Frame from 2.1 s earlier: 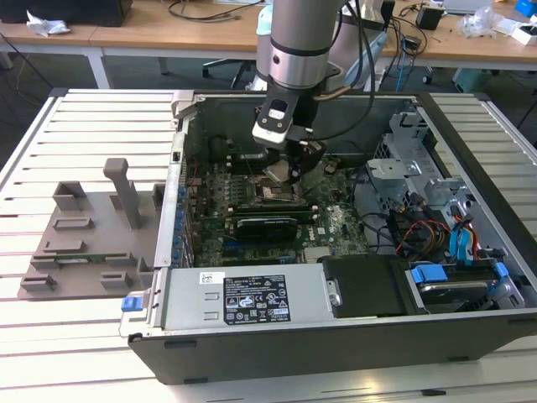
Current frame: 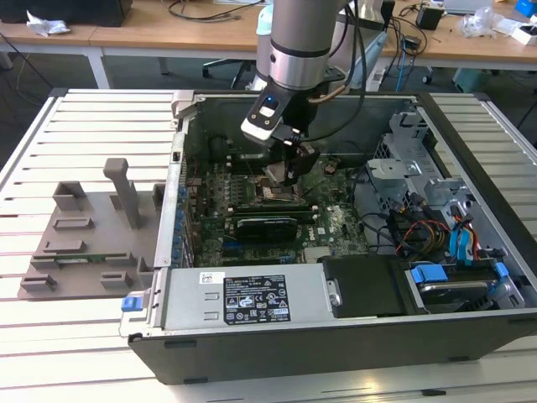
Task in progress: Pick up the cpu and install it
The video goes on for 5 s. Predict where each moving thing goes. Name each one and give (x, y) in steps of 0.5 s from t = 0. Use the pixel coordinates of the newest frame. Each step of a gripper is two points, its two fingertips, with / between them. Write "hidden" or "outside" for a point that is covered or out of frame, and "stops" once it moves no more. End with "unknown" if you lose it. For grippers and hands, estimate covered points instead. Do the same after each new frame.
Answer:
silver square CPU: (279, 171) (279, 171) (279, 171) (279, 171) (279, 171) (279, 174) (279, 176) (279, 179) (279, 181) stops
gripper: (287, 188)/(275, 172) (286, 188)/(275, 171) (285, 189)/(276, 171) (284, 189)/(277, 171) (282, 189)/(277, 171) (282, 191)/(278, 172) (281, 194)/(277, 176) (281, 197)/(277, 178) stops

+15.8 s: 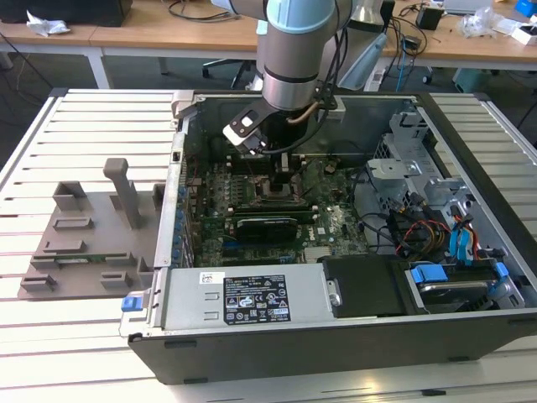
gripper: (275, 195)/(273, 183) (274, 191)/(274, 188) (273, 191)/(273, 191) (274, 192)/(273, 192) (277, 192)/(277, 192) (278, 191)/(278, 191) (278, 186)/(278, 186) (279, 180)/(279, 180) (280, 173)/(280, 173) (281, 167)/(281, 167) (281, 162)/(281, 162)

